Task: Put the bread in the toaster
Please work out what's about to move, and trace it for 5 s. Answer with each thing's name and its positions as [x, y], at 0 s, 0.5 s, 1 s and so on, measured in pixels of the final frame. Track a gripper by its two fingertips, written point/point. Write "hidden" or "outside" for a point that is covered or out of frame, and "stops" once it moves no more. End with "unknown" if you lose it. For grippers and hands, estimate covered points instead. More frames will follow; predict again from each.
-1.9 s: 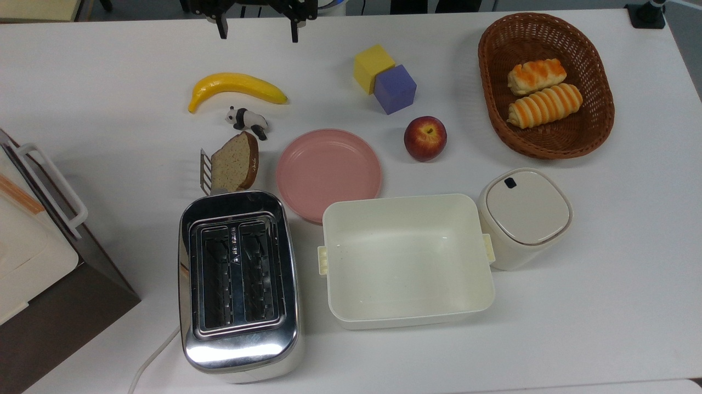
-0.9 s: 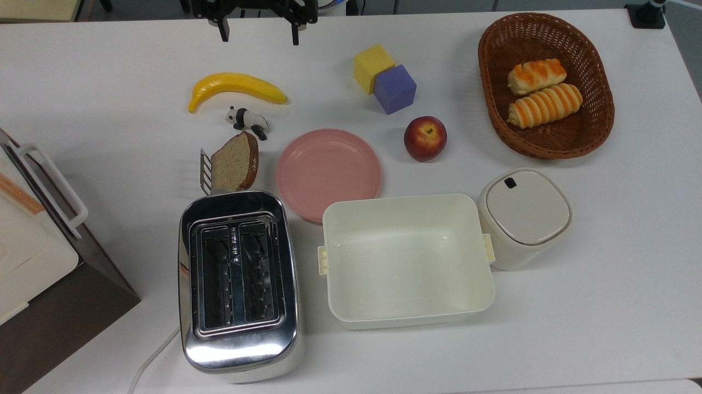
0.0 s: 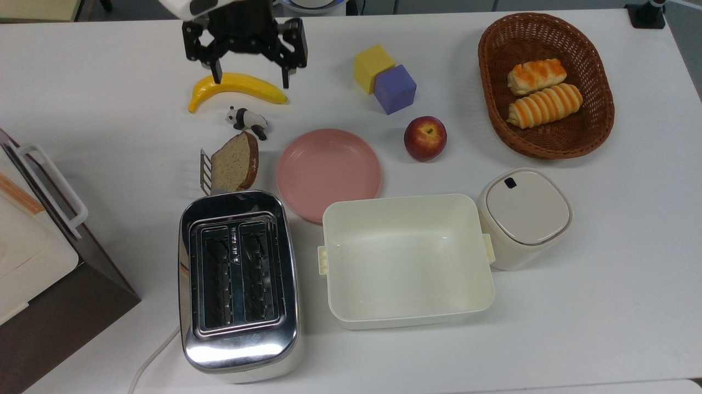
slice of brown bread: [234, 165] [234, 165] [234, 165] [234, 165] [234, 165] [234, 165] [234, 165] [230, 164] [229, 164] [221, 163] [205, 156]
gripper: [222, 78]/[284, 83] [220, 107]/[278, 112] [222, 114]/[277, 118] [218, 127]/[272, 131] [214, 139]/[266, 143] [214, 143]/[266, 147] [214, 144]/[264, 148] [227, 149]/[250, 150] [234, 150]/[241, 150] [223, 150]/[229, 150] [208, 128]/[215, 130]

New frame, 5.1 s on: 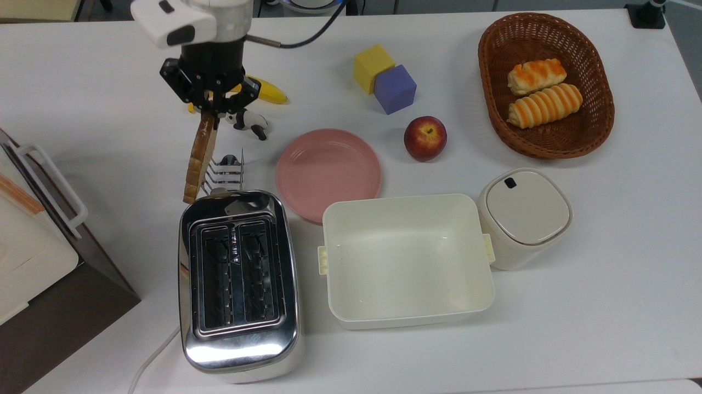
slice of brown bread: [202, 154] [197, 146] [203, 137] [210, 132] [211, 136] [214, 145] [237, 157] [270, 190] [247, 196] [244, 215] [247, 229]
gripper: [207, 124]/[214, 126] [204, 112]/[211, 114] [207, 101]/[215, 103] [215, 92]/[223, 94] [218, 95]/[226, 97] [217, 105]/[225, 107] [243, 115]/[251, 116] [275, 150]/[282, 150] [254, 151]/[262, 153] [249, 173]/[257, 174] [252, 191]/[260, 192]

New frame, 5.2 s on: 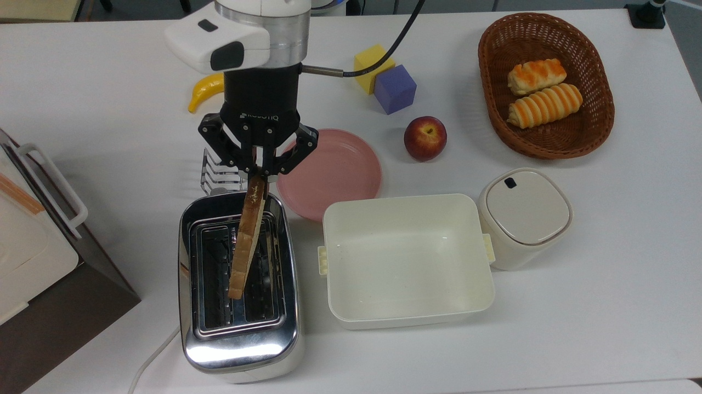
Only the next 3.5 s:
slice of brown bread: [249, 234] [253, 240] [264, 248] [265, 259] stops
gripper: [254, 194]/[262, 195] [257, 199]/[265, 200] [258, 200]/[271, 202] [243, 195]/[297, 200] [230, 152]/[300, 160] [219, 28]/[292, 35] [213, 17]/[284, 23] [231, 21]/[302, 23]

